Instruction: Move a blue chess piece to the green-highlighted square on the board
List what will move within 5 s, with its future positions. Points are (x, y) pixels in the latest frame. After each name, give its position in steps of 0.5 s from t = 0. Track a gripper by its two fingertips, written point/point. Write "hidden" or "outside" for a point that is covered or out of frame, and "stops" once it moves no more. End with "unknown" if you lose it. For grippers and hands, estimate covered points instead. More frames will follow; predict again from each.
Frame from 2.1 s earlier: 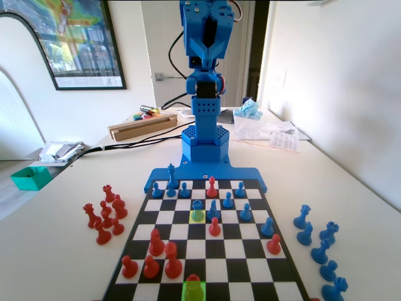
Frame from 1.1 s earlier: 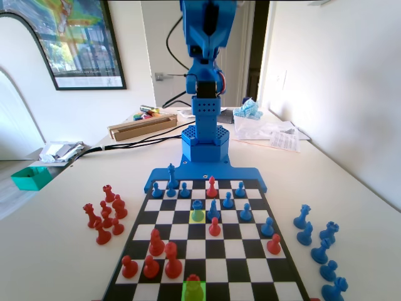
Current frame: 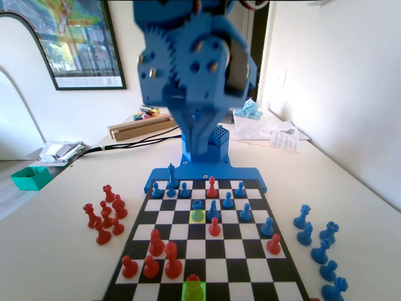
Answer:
gripper: (191, 181)/(191, 181) (184, 250)/(184, 250) (188, 283)/(201, 294) (184, 294)/outside outside outside outside outside outside outside (192, 293)/(198, 297)

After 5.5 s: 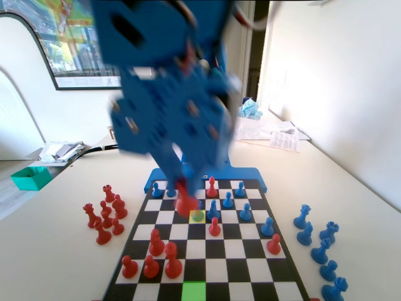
red rook: (185, 199) (140, 131) (141, 128) (137, 144) (133, 164) (134, 179) (134, 191) stops
gripper: (184, 227)/(191, 229) (137, 151)/(142, 153) (141, 138)/(144, 138) (137, 151)/(139, 152) (129, 175)/(130, 177) (131, 191)/(133, 192) (130, 200)/(132, 201) (134, 201)/(138, 205) (142, 190)/(148, 193) (168, 177)/(178, 180) (199, 198)/(211, 199)

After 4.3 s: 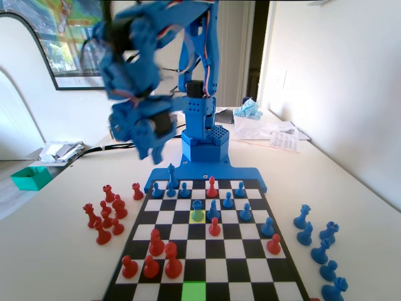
blue rook: (197, 211) (197, 211) (197, 211) (197, 211) (197, 211) (197, 211) (197, 211) (196, 222) (195, 243) (193, 264) (192, 281)
gripper: (149, 175)/(157, 177) (197, 191)/(208, 192) (195, 207)/(206, 208) (192, 214)/(203, 215) (193, 221)/(204, 222) (193, 225)/(204, 226) (192, 227)/(195, 227) (187, 225)/(191, 226) (182, 252)/(187, 253) (185, 284)/(190, 285) outside

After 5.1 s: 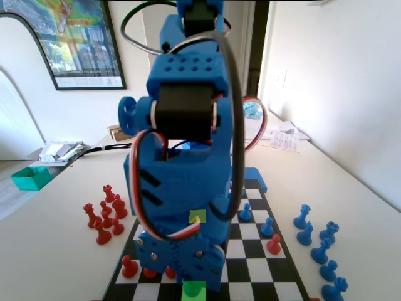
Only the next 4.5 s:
gripper: outside outside outside outside outside (190, 207)/(193, 207) (207, 106)/(208, 106) (205, 99)/(205, 99) (204, 102)/(204, 102) (200, 84)/(201, 85)

